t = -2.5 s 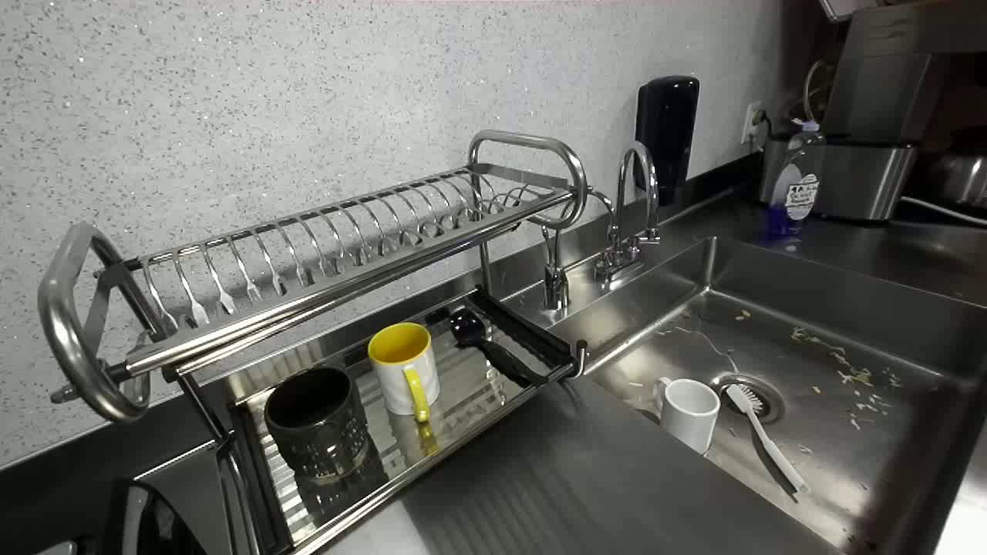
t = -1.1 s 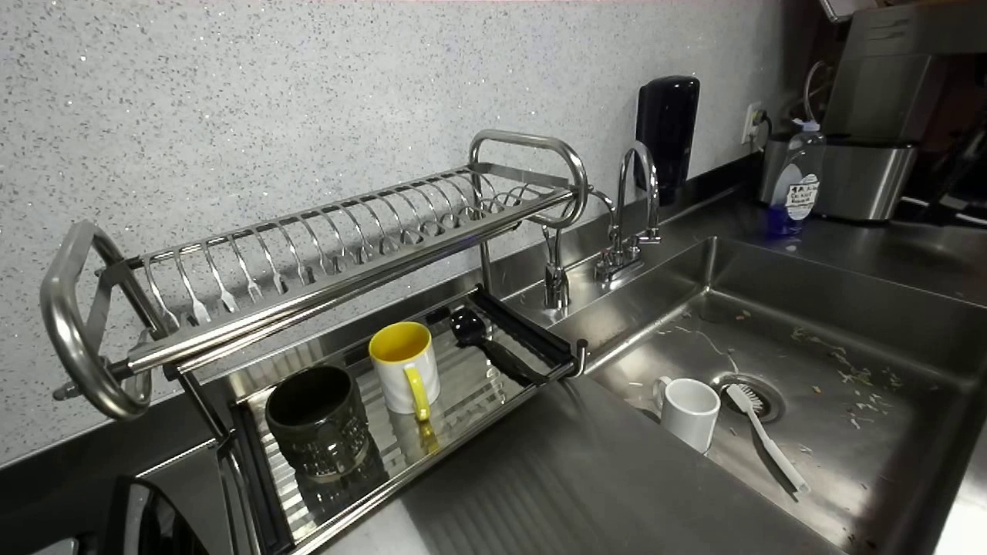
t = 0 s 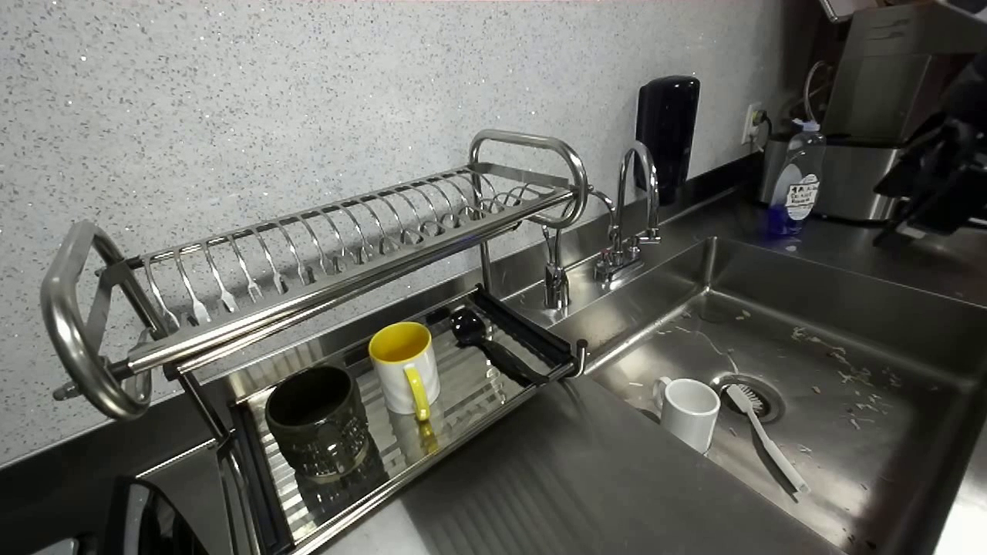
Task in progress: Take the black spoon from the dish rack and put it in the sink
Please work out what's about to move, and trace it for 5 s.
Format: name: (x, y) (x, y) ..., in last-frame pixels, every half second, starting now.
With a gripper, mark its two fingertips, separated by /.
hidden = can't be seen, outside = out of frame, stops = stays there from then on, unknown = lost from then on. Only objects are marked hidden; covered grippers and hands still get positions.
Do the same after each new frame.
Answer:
gripper: (878, 193)/(881, 243) (774, 198)/(795, 262) (769, 201)/(790, 264) (731, 214)/(719, 275) (680, 276)/(651, 332) (652, 280)/(616, 330) (595, 294)/(547, 325) (577, 312)/(529, 340) (573, 323)/(525, 351) (556, 333)/(509, 359) (551, 348)/(503, 373)

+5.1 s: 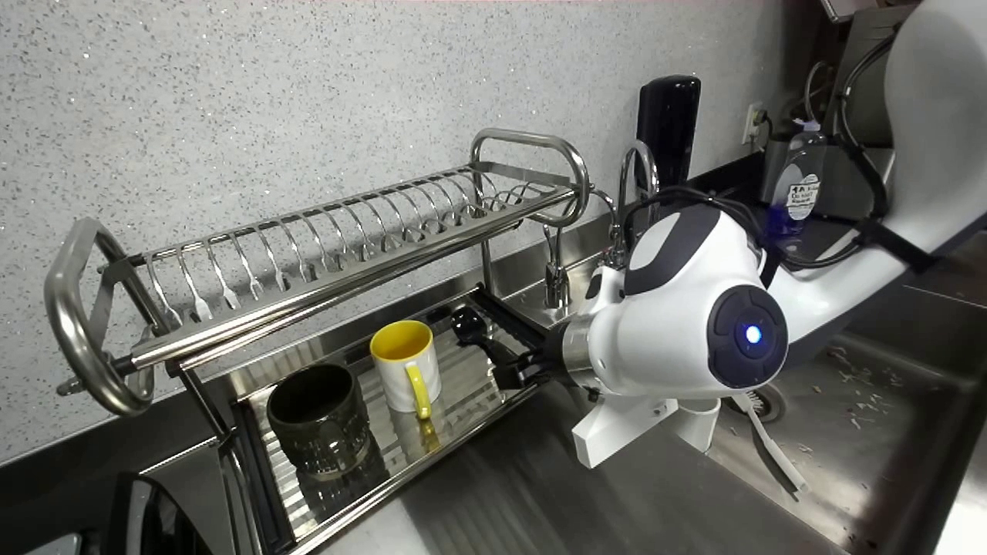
black spoon: (498, 351) (496, 348) (494, 345) (502, 339) (552, 326) (603, 312) (680, 308) (740, 310) (749, 310) (758, 303) (762, 321)
gripper: (550, 350)/(503, 374) (546, 363)/(500, 386) (528, 365)/(506, 376) (521, 367)/(511, 372) (522, 364)/(511, 370) (602, 349)/(590, 353) (712, 342)/(698, 345) (770, 344)/(756, 344) (774, 344)/(760, 345) (785, 329)/(773, 329) (785, 341)/(774, 342)

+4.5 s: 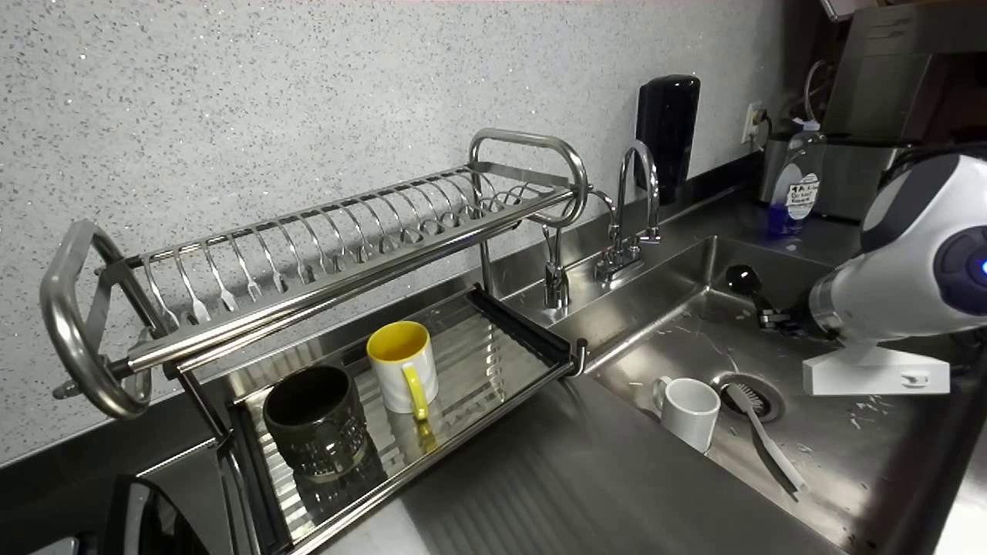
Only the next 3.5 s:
black spoon: (759, 302) (761, 322) (753, 335) (747, 335) (734, 345) (734, 361) (749, 362) (753, 362)
gripper: (786, 328)/(774, 329) (783, 343)/(772, 344) (774, 354)/(764, 355) (779, 349)/(770, 352) (759, 358)/(754, 362) (780, 379)/(775, 383) (816, 369)/(793, 380) (842, 342)/(802, 349)

